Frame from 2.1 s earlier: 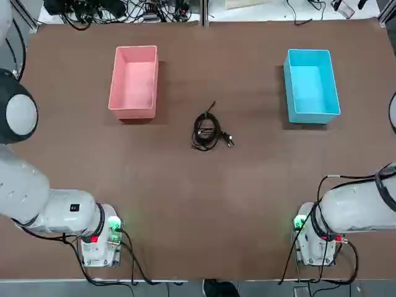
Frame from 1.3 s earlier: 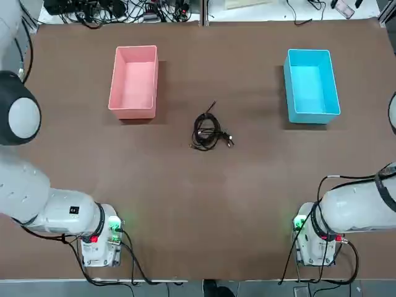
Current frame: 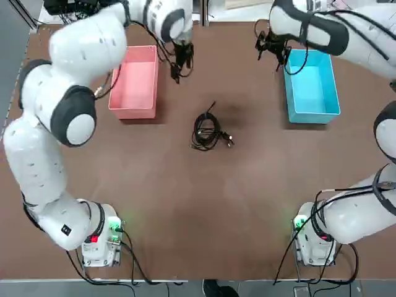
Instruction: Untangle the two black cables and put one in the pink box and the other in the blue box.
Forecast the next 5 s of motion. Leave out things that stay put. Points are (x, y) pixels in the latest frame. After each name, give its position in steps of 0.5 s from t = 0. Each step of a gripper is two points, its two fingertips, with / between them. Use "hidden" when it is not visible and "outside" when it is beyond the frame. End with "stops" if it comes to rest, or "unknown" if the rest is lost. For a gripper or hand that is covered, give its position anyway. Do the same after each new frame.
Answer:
coiled black cable: (206, 129) (206, 129) (206, 129) (206, 129) (206, 129) (208, 129) (209, 119) (210, 109) (213, 102) (217, 97) (217, 93)
black cable with plugs: (214, 136) (214, 136) (214, 136) (214, 136) (214, 136) (216, 132) (218, 122) (220, 113) (224, 105) (228, 97) (226, 95)
left gripper: (178, 84)/(180, 78) (197, 106)/(199, 103) (209, 119)/(210, 116) (208, 124)/(210, 120) (208, 123)/(209, 121) (209, 118)/(210, 116) (209, 105)/(210, 103) (209, 93)/(210, 91) (211, 85)/(213, 83) (215, 78)/(217, 76) (214, 75)/(216, 74)
right gripper: (259, 60)/(277, 72) (251, 74)/(269, 86) (247, 88)/(264, 99) (247, 88)/(264, 100) (247, 88)/(264, 100) (247, 88)/(264, 100) (246, 87)/(262, 100) (245, 86)/(260, 101) (242, 87)/(256, 102) (238, 88)/(252, 104) (236, 87)/(248, 103)

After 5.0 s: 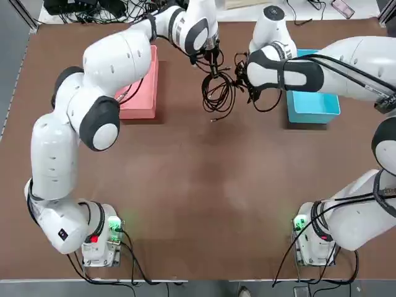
coiled black cable: (217, 93) (217, 93) (217, 92) (210, 91) (192, 87) (166, 82) (139, 79) (132, 84) (136, 90) stops
black cable with plugs: (226, 95) (227, 93) (227, 92) (244, 89) (285, 82) (315, 78) (318, 80) (309, 82) (304, 88) stops
left gripper: (214, 75)/(216, 74) (214, 75)/(216, 73) (214, 75)/(215, 73) (207, 72)/(209, 71) (190, 68)/(191, 66) (165, 63)/(167, 62) (141, 62)/(143, 60) (134, 67)/(137, 63) (132, 62)/(140, 48) (121, 41)/(132, 24) outside
right gripper: (236, 87)/(248, 103) (238, 85)/(247, 96) (240, 82)/(246, 88) (256, 75)/(259, 78) (291, 62)/(294, 63) (317, 53)/(320, 54) (321, 55)/(323, 56) (311, 57)/(316, 59) (304, 52)/(320, 58) (298, 45)/(316, 51) outside

